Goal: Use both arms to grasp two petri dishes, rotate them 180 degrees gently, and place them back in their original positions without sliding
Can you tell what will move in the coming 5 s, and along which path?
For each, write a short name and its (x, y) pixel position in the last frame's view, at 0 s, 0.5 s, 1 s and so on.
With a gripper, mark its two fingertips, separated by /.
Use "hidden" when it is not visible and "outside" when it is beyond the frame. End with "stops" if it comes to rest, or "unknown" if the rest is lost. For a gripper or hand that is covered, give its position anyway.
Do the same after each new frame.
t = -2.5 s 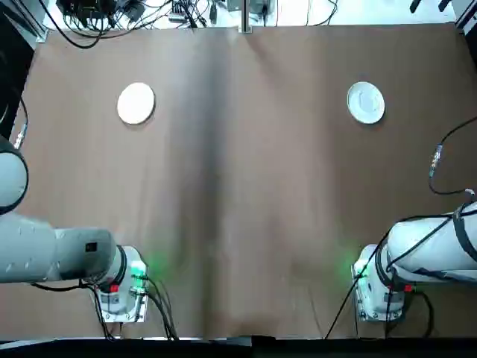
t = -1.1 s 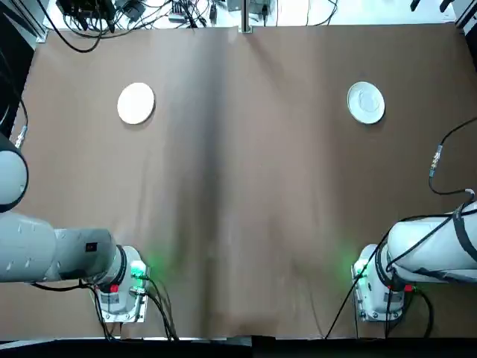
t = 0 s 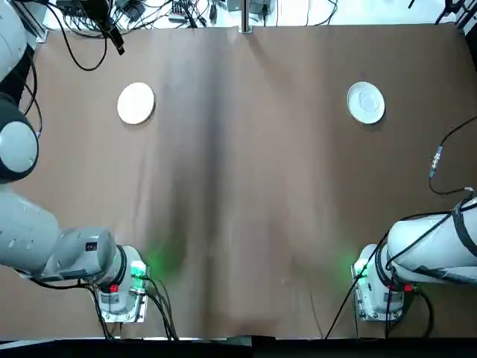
left gripper: (121, 54)/(121, 42) (121, 68)/(121, 54) (122, 82)/(122, 66) (127, 96)/(127, 79) (131, 108)/(131, 91) (132, 114)/(132, 96) (133, 116)/(133, 98) (133, 118)/(133, 99) stops
right gripper: (409, 8)/(436, 24) (405, 17)/(425, 37) (400, 28)/(413, 50) (389, 46)/(400, 66) (379, 62)/(385, 80) (372, 74)/(375, 87) (369, 80)/(372, 90) (368, 82)/(371, 91) (366, 83)/(369, 92) stops

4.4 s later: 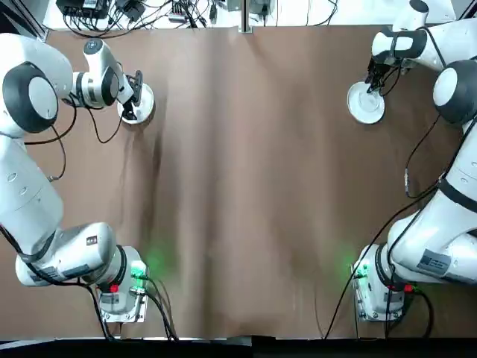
clear petri dish: (134, 102) (134, 102) (134, 102) (134, 102) (134, 102) (129, 96) (124, 90) (124, 90) (128, 91) (130, 92) (131, 97)
clear petri dish: (367, 101) (369, 103) (370, 104) (370, 104) (370, 104) (370, 104) (370, 104) (374, 97) (378, 86) (383, 76) (387, 72)
left gripper: (133, 120)/(133, 101) (133, 121)/(133, 102) (134, 121)/(134, 103) (136, 118)/(135, 105) (135, 115)/(135, 104) (132, 107)/(134, 98) (130, 98)/(132, 91) (129, 94)/(134, 88) (128, 91)/(136, 87) (128, 88)/(139, 86) (128, 92)/(139, 91)
right gripper: (366, 84)/(369, 93) (365, 85)/(368, 95) (365, 86)/(368, 95) (366, 86)/(370, 94) (365, 86)/(369, 94) (365, 89)/(368, 96) (365, 94)/(367, 98) (367, 88)/(369, 89) (370, 78)/(373, 77) (374, 68)/(377, 65) (377, 66)/(380, 62)

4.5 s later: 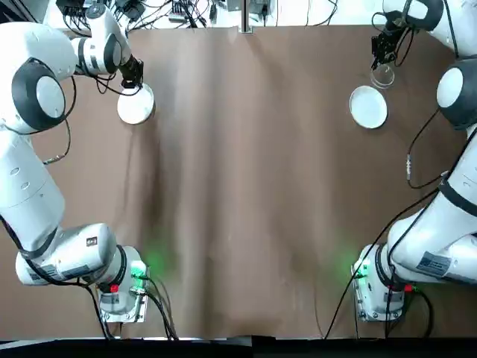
clear petri dish: (130, 92) (131, 97) (132, 102) stops
clear petri dish: (382, 76) (386, 72) (390, 68) (392, 65) (385, 70) (380, 76) (377, 76) (374, 75) (373, 90) (372, 102) (372, 106)
left gripper: (127, 88)/(139, 86) (128, 91)/(139, 90) (129, 95)/(139, 95) (130, 98)/(139, 97) (131, 98)/(139, 92) (130, 93)/(143, 84) (128, 81)/(149, 73) (127, 69)/(149, 65) (124, 56)/(145, 59) (115, 42)/(137, 46) (111, 31)/(135, 36)
right gripper: (373, 69)/(376, 65) (377, 66)/(380, 62) (380, 64)/(383, 60) (381, 63)/(384, 59) (375, 70)/(377, 66) (372, 80)/(374, 74) (372, 83)/(375, 76) (374, 84)/(376, 76) (374, 100)/(376, 91) (374, 106)/(376, 97) (373, 108)/(376, 98)

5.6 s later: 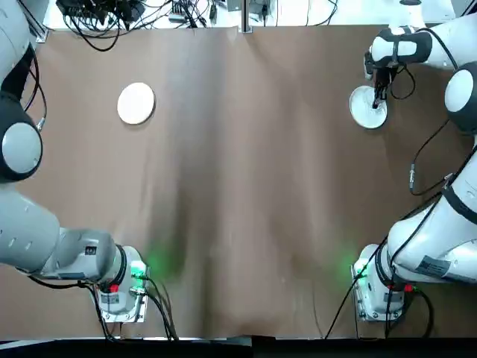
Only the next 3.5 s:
left gripper: (103, 25)/(127, 28) (94, 24)/(118, 25) (86, 23)/(110, 21) (79, 23)/(101, 19) (67, 21)/(93, 19) (66, 20)/(93, 21) (77, 22)/(100, 20) (81, 22)/(106, 21)
right gripper: (375, 108)/(378, 97) (379, 98)/(380, 85) (383, 89)/(381, 73) (389, 54)/(392, 41) (391, 22)/(408, 16) outside outside outside

